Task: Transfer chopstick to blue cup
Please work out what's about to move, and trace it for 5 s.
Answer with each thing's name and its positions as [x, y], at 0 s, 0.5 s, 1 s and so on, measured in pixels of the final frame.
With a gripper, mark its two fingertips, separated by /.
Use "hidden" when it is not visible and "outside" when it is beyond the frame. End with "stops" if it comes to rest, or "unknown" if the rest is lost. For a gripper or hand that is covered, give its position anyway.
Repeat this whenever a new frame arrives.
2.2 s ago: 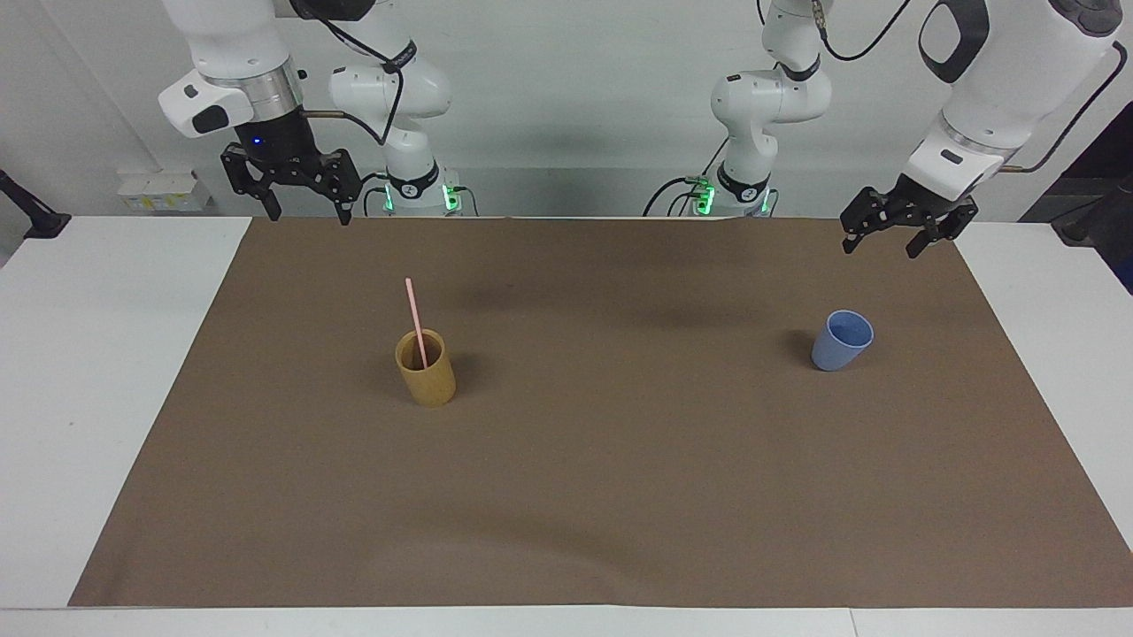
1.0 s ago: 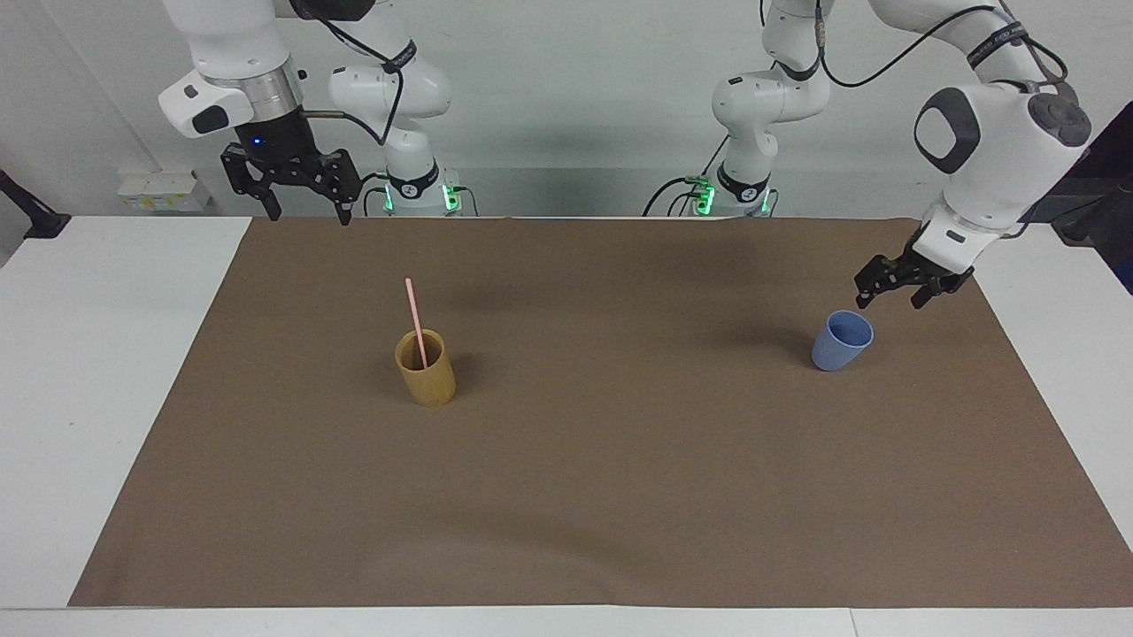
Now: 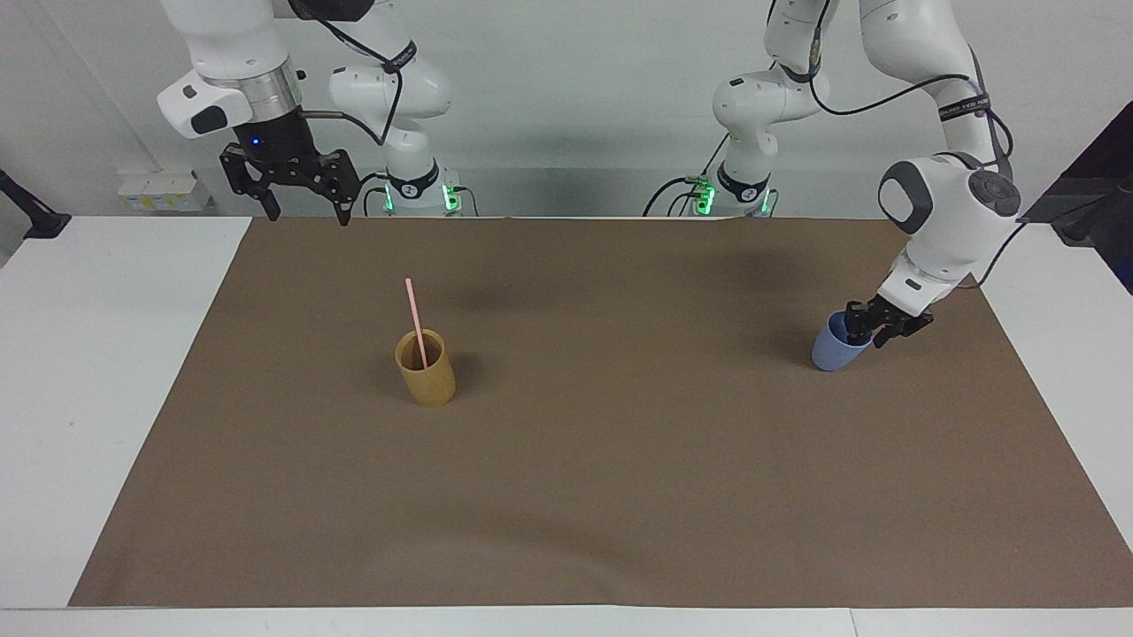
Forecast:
blue cup: [843, 340] [844, 343] [811, 338] [702, 332] [662, 338] stops
robot's left gripper: [854, 342]/[880, 343] [868, 344]/[870, 344] [836, 340]/[838, 340] [700, 327]/[702, 326] [682, 340]/[684, 340] [681, 345]/[683, 345] [674, 319]/[706, 316] [763, 279]/[817, 278] [840, 240]/[899, 243] stops
robot's right gripper: [278, 216]/[343, 221] [277, 216]/[342, 221] [277, 216]/[342, 221] [276, 216]/[341, 221] [282, 219]/[346, 224] [303, 236]/[366, 239] [323, 254]/[384, 255] [353, 268]/[409, 267] [376, 283]/[422, 280] [397, 290]/[422, 289] [407, 291]/[413, 290]

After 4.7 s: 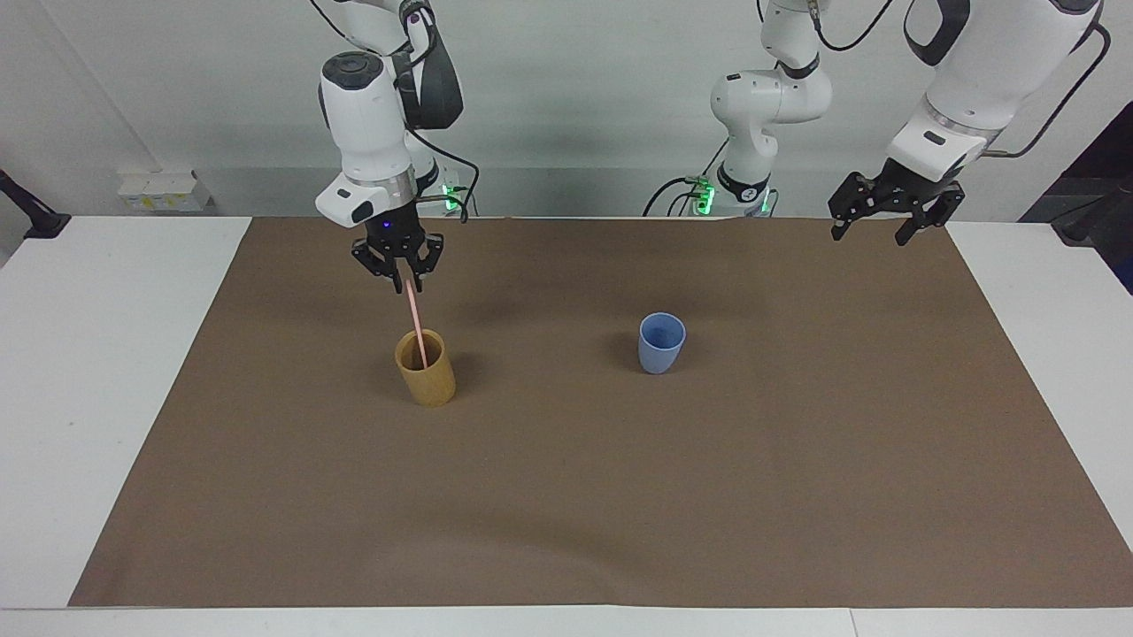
pink chopstick: [420, 336] [417, 335] [416, 332] [410, 303] [408, 270] [459, 245] [546, 236] [626, 259] [660, 277] [669, 285] [668, 299]
robot's right gripper: [401, 291]/[419, 289] [407, 291]/[412, 290] [405, 285]/[410, 285] [395, 249]/[401, 249] [389, 213]/[396, 212] [447, 183]/[453, 183] [536, 175]/[541, 175] [638, 213]/[643, 215] [669, 230]/[674, 232] [674, 237]/[679, 239] [675, 258]/[679, 260]

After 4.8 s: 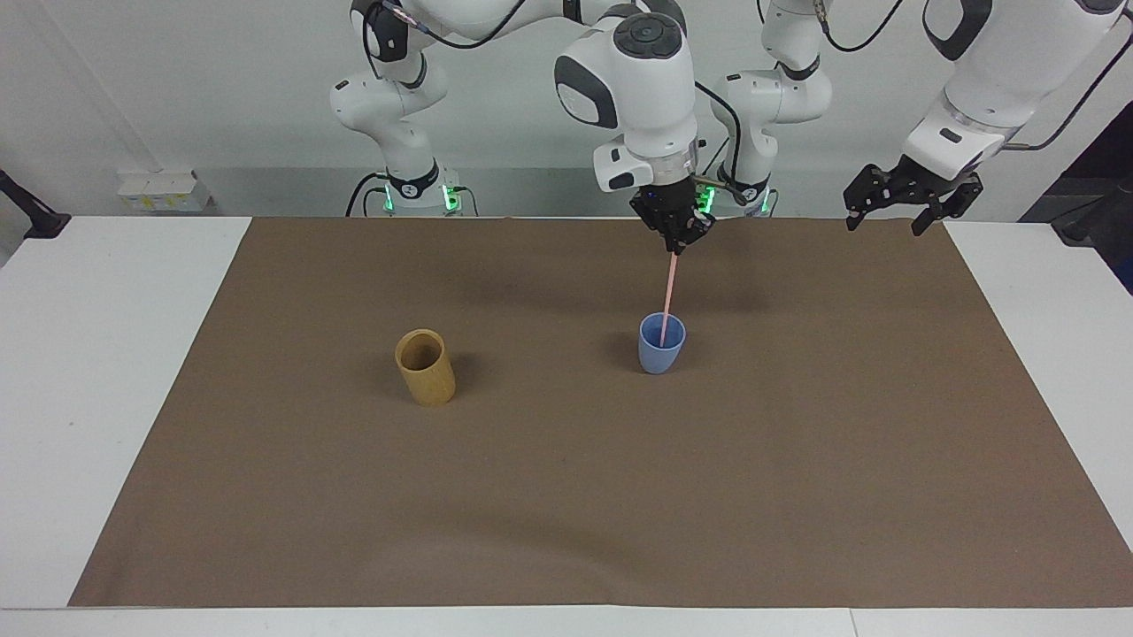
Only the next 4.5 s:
robot's right gripper: [674, 250]/[678, 252] [665, 271]/[670, 273] [659, 274]/[675, 282] [639, 264]/[681, 283] [565, 241]/[616, 259] [407, 231]/[466, 238] [317, 236]/[383, 240] [299, 221]/[366, 225] stops

